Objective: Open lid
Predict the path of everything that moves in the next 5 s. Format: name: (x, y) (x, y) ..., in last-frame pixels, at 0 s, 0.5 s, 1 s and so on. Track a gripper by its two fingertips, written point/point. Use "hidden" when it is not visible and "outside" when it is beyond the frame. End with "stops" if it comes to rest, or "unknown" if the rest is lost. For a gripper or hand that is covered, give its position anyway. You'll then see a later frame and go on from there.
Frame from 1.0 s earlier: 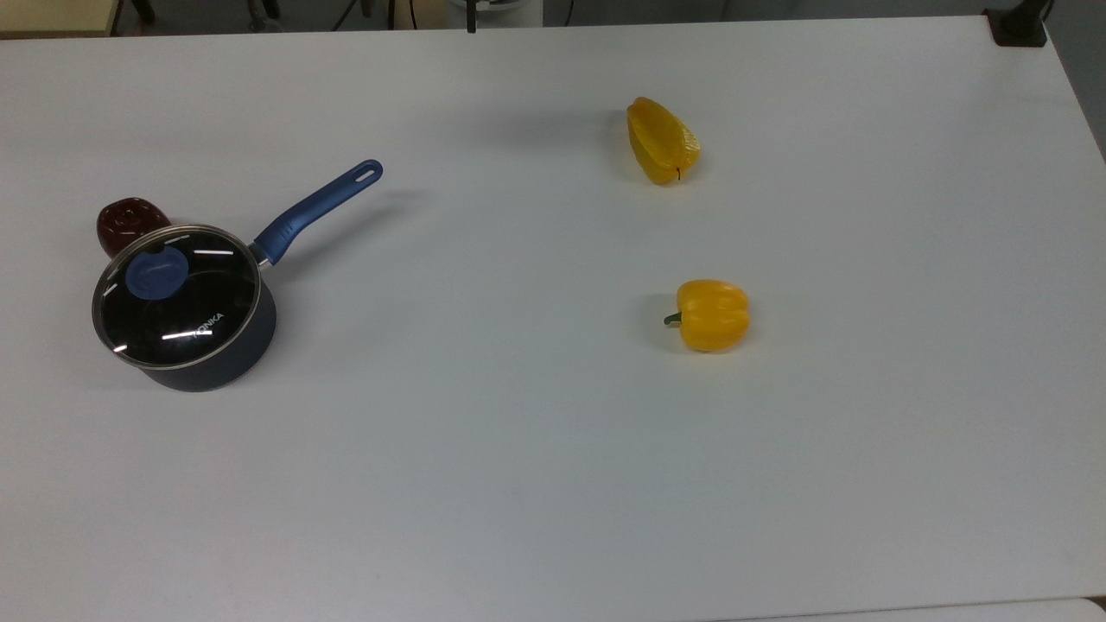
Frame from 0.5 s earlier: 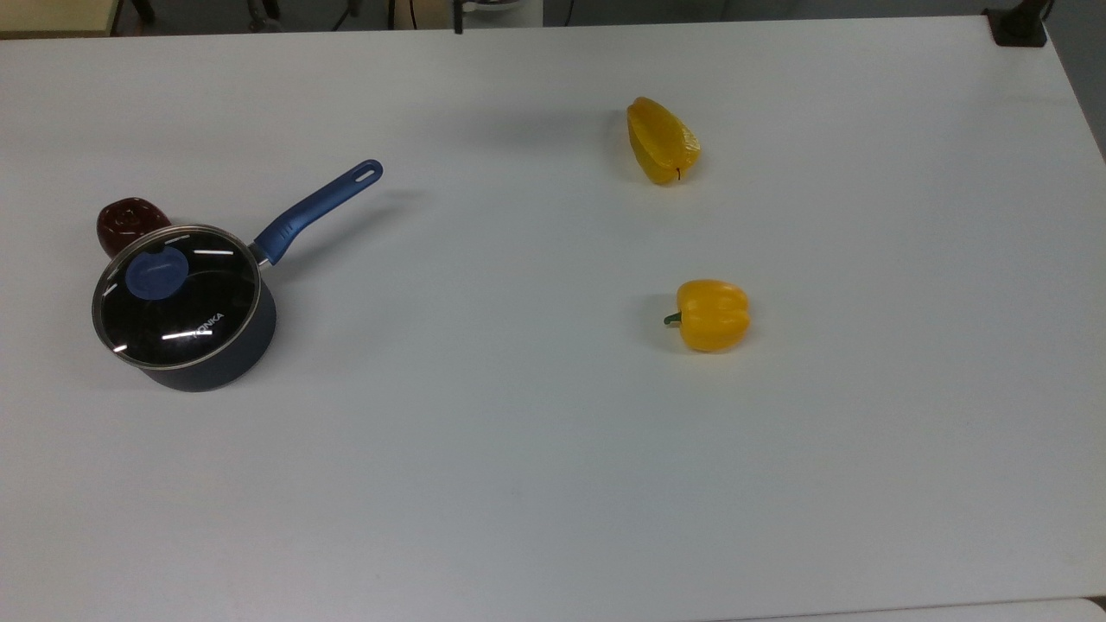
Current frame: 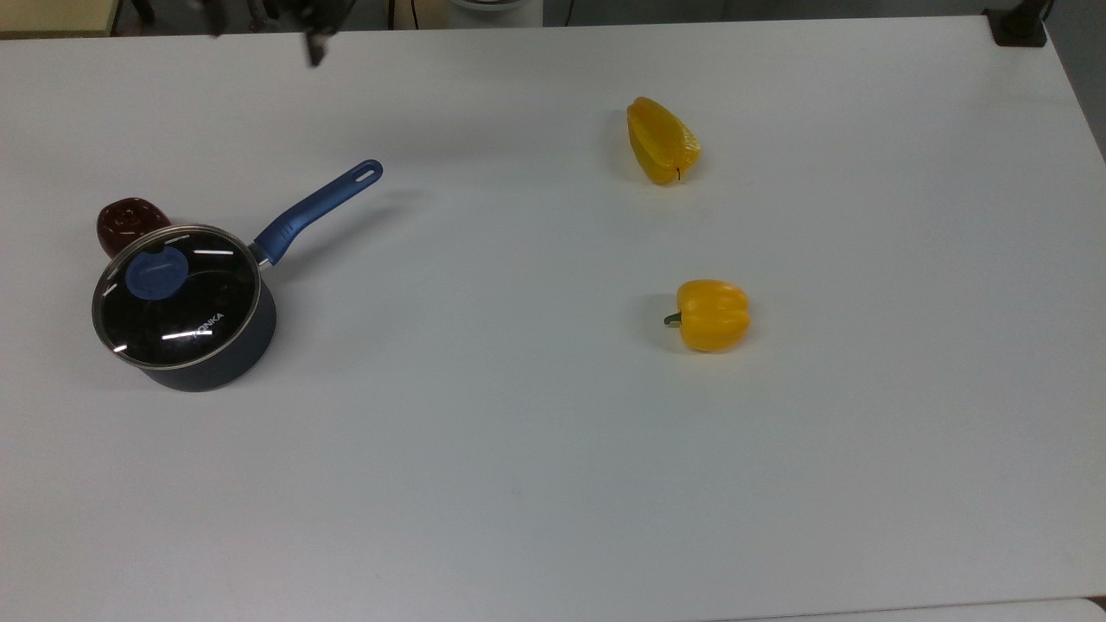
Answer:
glass lid with blue knob: (176, 295) (176, 295) (176, 295) (176, 295) (171, 295) (152, 283) (187, 272) (335, 296) (460, 302) (527, 320) (523, 351)
black two-finger gripper: (216, 35)/(315, 64) (101, 139)/(187, 177) (112, 222)/(191, 260) (122, 251)/(200, 281) (119, 264)/(181, 280) (102, 242)/(166, 259) (139, 227)/(204, 245) (289, 261)/(354, 287) (421, 272)/(485, 295) (491, 297)/(551, 317) (490, 331)/(550, 349)

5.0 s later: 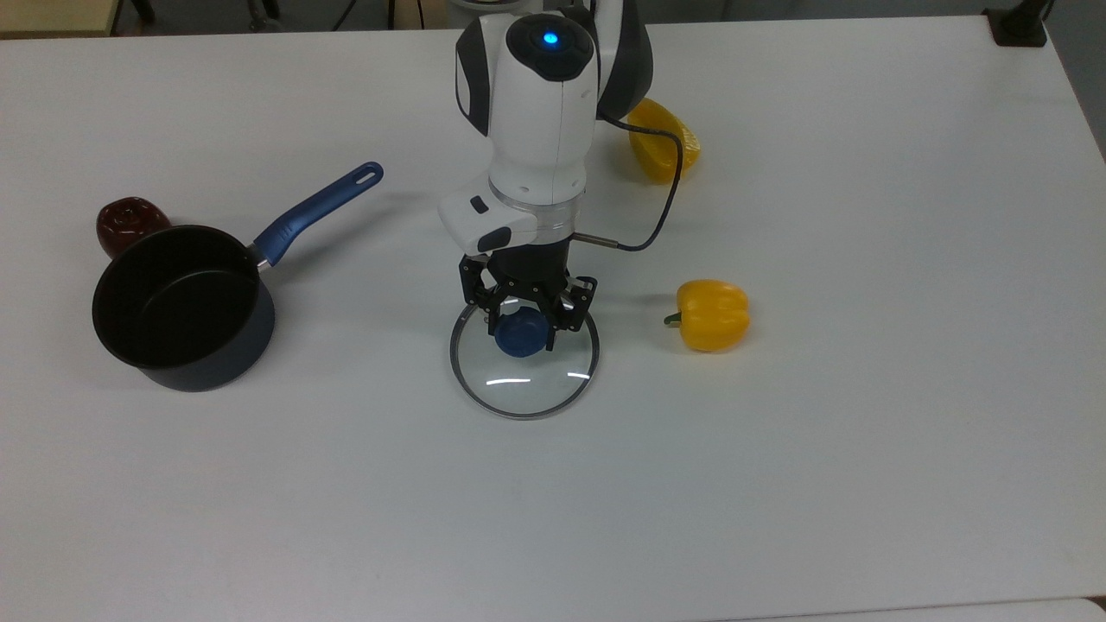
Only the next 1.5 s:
black two-finger gripper: (491, 332)/(550, 349) (480, 326)/(561, 348) (464, 286)/(550, 310) (441, 213)/(532, 235)

